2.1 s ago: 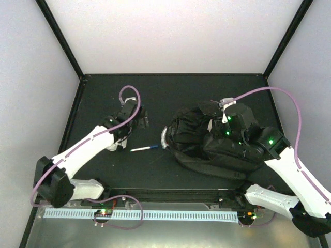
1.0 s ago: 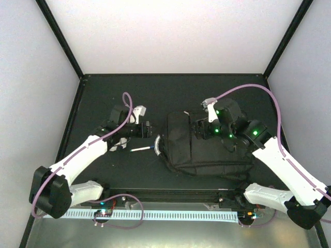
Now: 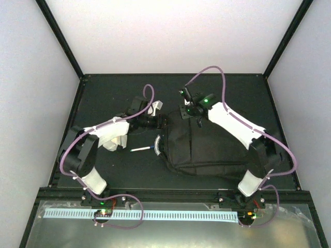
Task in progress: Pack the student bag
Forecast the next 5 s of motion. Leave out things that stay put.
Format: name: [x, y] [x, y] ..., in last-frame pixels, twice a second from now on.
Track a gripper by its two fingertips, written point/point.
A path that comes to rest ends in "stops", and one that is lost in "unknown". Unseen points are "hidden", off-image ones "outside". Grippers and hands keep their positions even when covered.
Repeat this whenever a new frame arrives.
black backpack: [207, 143] [207, 143] [207, 143] [207, 143] [208, 143] [208, 143] [208, 143] [208, 144] [208, 145] [208, 146] [210, 151]
left gripper: [171, 119]/[170, 127] [171, 118]/[170, 126] [171, 119]/[170, 125] [171, 120]/[171, 122] [171, 119]/[171, 122] [171, 119]/[170, 122] [171, 119]/[170, 122] [171, 119]/[170, 123] [170, 119]/[169, 124] [170, 119]/[169, 125] [144, 116]/[142, 128]
right gripper: [180, 111]/[184, 119] [177, 110]/[182, 118] [176, 113]/[182, 118] [178, 116]/[182, 119] [182, 122]/[184, 124] [186, 131]/[188, 133] [189, 140]/[192, 142] [197, 144]/[199, 145] [206, 145]/[208, 147] [214, 146]/[216, 148] [220, 148]/[222, 150]

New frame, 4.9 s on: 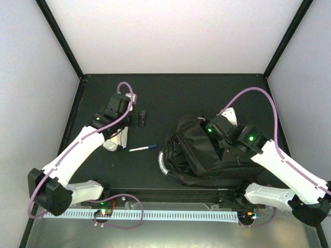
white pencil case: [117, 132] [117, 132] [117, 132] [128, 121] [158, 121] [186, 130] [191, 142] [193, 156] stops
left gripper: [146, 115]/[145, 127] [125, 122]/[123, 134] [119, 124]/[117, 134] [128, 120]/[127, 123] [157, 120]/[156, 123] [185, 129]/[184, 131] [191, 140]/[190, 142] [193, 152]/[191, 155] [194, 150]/[192, 152] [193, 148]/[190, 151] [190, 150]/[188, 152]

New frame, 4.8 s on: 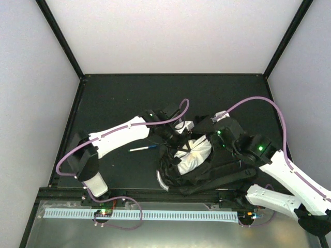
black backpack: [206, 154] [206, 155] [201, 156] [201, 156] [202, 155] [203, 154] [198, 149] [198, 135] [211, 131] [214, 139] [217, 139]
white pencil case: [193, 154] [192, 154] [197, 146] [200, 147] [202, 146] [202, 146] [206, 140] [221, 126] [233, 124] [232, 134] [237, 133]
left gripper: [191, 150]/[189, 152] [189, 149]/[187, 151] [203, 139]/[200, 142] [197, 130]/[194, 137] [174, 135]/[173, 143] [169, 154]/[168, 159] [178, 143]/[178, 146] [193, 118]/[193, 121] [197, 112]/[197, 115] [180, 118]/[178, 123] [164, 123]/[161, 132]
right gripper: [215, 146]/[217, 148] [212, 145]/[214, 147] [212, 144]/[214, 146] [212, 145]/[214, 147] [213, 145]/[215, 147] [213, 144]/[215, 147] [217, 138]/[219, 140] [230, 125]/[231, 128] [239, 126]/[241, 129] [236, 132]/[237, 135] [238, 132]/[240, 135]

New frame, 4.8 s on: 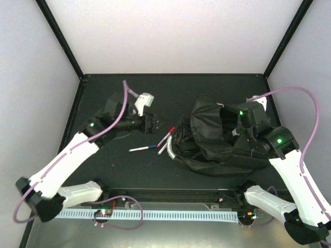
black backpack: [218, 138] [217, 139] [216, 141] [216, 142] [216, 142] [214, 145] [212, 147] stops
white pencil case: [237, 133] [236, 133] [235, 134] [235, 135] [234, 136] [232, 137] [229, 137] stops
red-capped marker: [166, 137] [166, 137] [165, 137] hidden hidden [160, 112] [182, 126] [200, 140] [210, 143] [215, 141] [217, 143]
left gripper: [167, 120]/[164, 127] [160, 130]/[156, 140] [164, 138]/[158, 148] [168, 137]/[163, 146] [166, 139]/[164, 143] [160, 127]/[157, 129] [179, 135]/[177, 138] [195, 147]/[194, 149] [206, 147]/[204, 150] [214, 140]/[210, 146] [201, 133]/[194, 143]
right gripper: [238, 132]/[240, 135] [238, 133]/[240, 135] [238, 133]/[240, 136] [238, 134]/[240, 137] [238, 135]/[239, 137] [235, 136]/[237, 138] [233, 136]/[235, 138] stops

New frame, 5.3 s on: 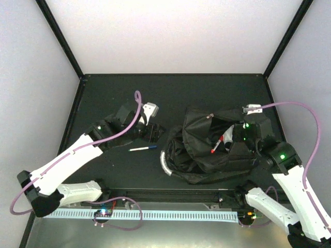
black backpack: [211, 146] [213, 147] [213, 148] [215, 148] [217, 149] [214, 149] [212, 150] [210, 152] [209, 152] [209, 151] [208, 150]
white pencil case: [230, 136] [232, 138] [233, 138] [235, 138] [237, 138] [234, 138] [232, 139] [229, 139] [227, 139] stops
red-capped marker: [218, 143] [220, 145] [221, 146] [223, 146] [225, 147] [222, 147] [219, 148] [217, 149] [215, 149] stops
teal-capped marker: hidden [168, 146] hidden hidden hidden hidden [158, 117] [180, 131] [201, 142] [213, 146] [218, 141]
left gripper: [166, 129]/[159, 139] [157, 142]/[153, 154] [163, 148]/[158, 159] [170, 149]/[165, 157] [171, 150]/[168, 154] [163, 146]/[161, 148] [157, 127]/[156, 129] [178, 139]/[176, 141] [197, 149]/[196, 151] [209, 151]/[207, 154] [217, 142]/[211, 149]

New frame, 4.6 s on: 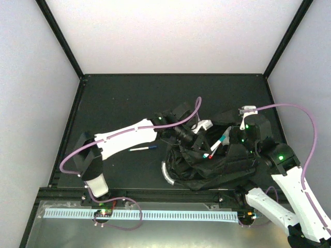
teal-capped marker: [215, 146] [219, 139] [220, 138] stops
left gripper: [212, 151]/[209, 153] [218, 139]/[212, 148] [196, 133]/[189, 144] [162, 132]/[157, 144] [152, 137]/[147, 149] [157, 145]/[151, 156] [159, 146]/[153, 157] [158, 146]/[153, 156] [157, 147]/[152, 156] [155, 150]/[152, 154] [153, 147]/[150, 149]

